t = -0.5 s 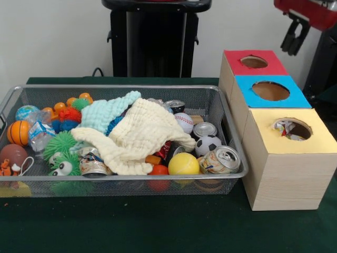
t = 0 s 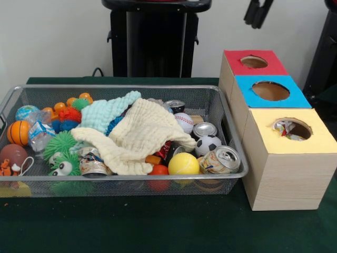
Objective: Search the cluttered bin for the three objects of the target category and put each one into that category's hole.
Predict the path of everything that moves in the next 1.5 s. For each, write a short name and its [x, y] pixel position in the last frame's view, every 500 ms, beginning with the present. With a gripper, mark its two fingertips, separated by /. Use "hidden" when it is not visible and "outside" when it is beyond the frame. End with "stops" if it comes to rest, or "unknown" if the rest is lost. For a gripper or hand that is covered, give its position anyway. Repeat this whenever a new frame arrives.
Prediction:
robot gripper: [247, 23]/[256, 27] [231, 6]/[240, 11] [223, 0]/[232, 1] [215, 0]/[223, 3]

